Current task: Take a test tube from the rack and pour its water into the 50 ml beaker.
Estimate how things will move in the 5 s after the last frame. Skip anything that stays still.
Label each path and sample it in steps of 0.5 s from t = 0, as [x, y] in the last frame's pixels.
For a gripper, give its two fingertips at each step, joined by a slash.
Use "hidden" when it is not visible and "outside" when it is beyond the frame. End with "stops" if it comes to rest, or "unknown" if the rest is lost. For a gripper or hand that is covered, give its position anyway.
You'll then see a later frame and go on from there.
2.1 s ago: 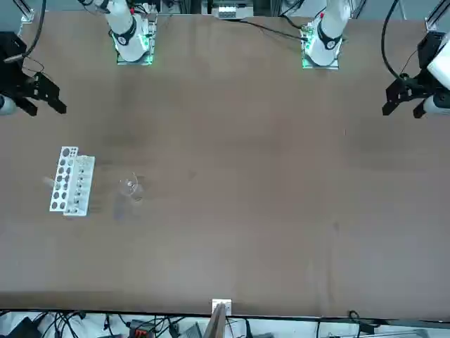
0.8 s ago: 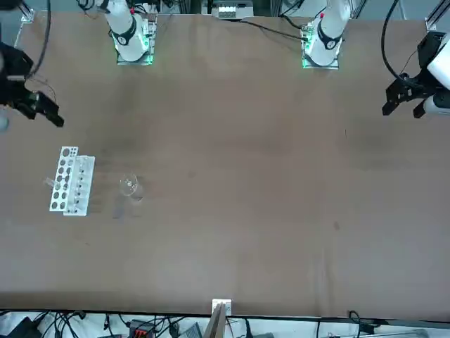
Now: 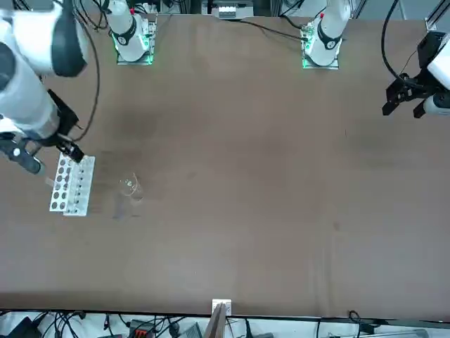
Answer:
left gripper: [79, 159]/[53, 146] [86, 180]/[70, 162] [79, 194]/[74, 170] [68, 199]/[69, 171] [55, 196]/[58, 168] [52, 196]/[56, 168] [49, 195]/[54, 169] [46, 195]/[52, 170] [46, 195]/[50, 172] [45, 194]/[48, 174] [44, 192]/[47, 177]

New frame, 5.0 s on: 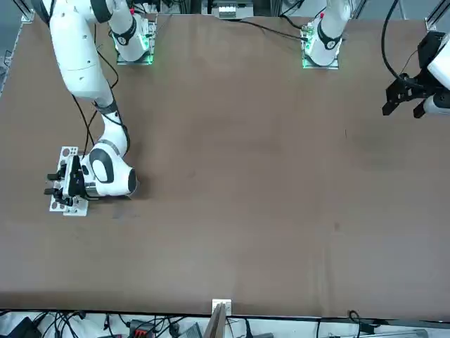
clear glass test tube: [57, 185] [55, 186] [52, 186] [51, 187] hidden hidden hidden hidden [137, 174] [143, 176] [149, 178]
left gripper: [44, 192]/[47, 177] [41, 191]/[44, 177] [38, 190]/[41, 178] [30, 190]/[33, 178] [15, 191]/[19, 177] [20, 188]/[23, 175] [55, 184]/[57, 171] [93, 182]/[93, 169] [122, 182]/[120, 170] [129, 184]/[128, 171] [137, 185]/[135, 173]

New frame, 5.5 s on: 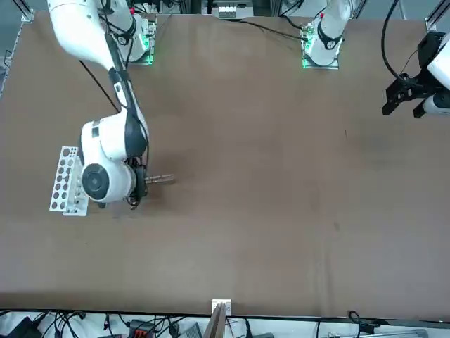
clear glass test tube: [155, 180] [153, 177] [151, 175] [151, 173] [150, 170] [149, 169] [147, 168] [145, 168] [143, 169] [136, 169] [122, 168]
left gripper: [144, 187]/[143, 175] [144, 185]/[142, 173] [144, 183]/[142, 172] [144, 182]/[141, 170] [143, 180]/[141, 169] [144, 179]/[140, 168] [142, 179]/[138, 168] [141, 179]/[137, 168] [138, 180]/[135, 168] [129, 180]/[127, 168] [102, 178]/[101, 166]

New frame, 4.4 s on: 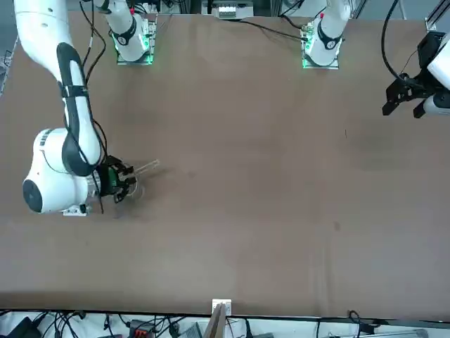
clear glass test tube: [141, 170] [122, 168] hidden hidden hidden hidden hidden hidden hidden hidden hidden
left gripper: [136, 180]/[133, 169] [110, 177]/[110, 165] [75, 181]/[76, 169] [40, 185]/[42, 172] [23, 183]/[28, 171] [18, 181]/[25, 168] [20, 181]/[27, 168] [23, 181]/[30, 169] [24, 181]/[31, 169] stops

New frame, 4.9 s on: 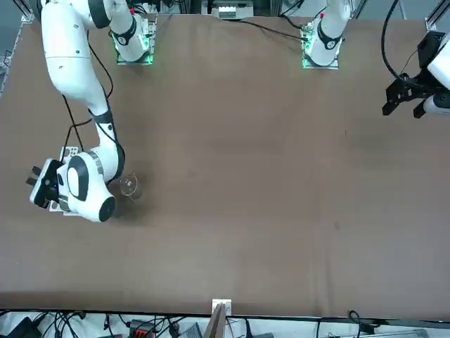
left gripper: [27, 180]/[33, 168] [30, 181]/[36, 169] [33, 181]/[38, 170] [34, 181]/[40, 170] [35, 181]/[40, 170] [35, 182]/[41, 169] [36, 184]/[44, 167] [36, 186]/[46, 165] [36, 190]/[47, 163] [34, 193]/[39, 163] [44, 182]/[36, 160]

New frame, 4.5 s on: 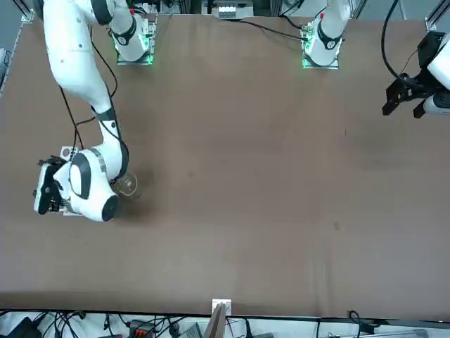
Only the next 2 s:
left gripper: [34, 193]/[39, 163] [44, 182]/[36, 160] [55, 172]/[32, 157] [62, 160]/[30, 152] [62, 144]/[32, 141]

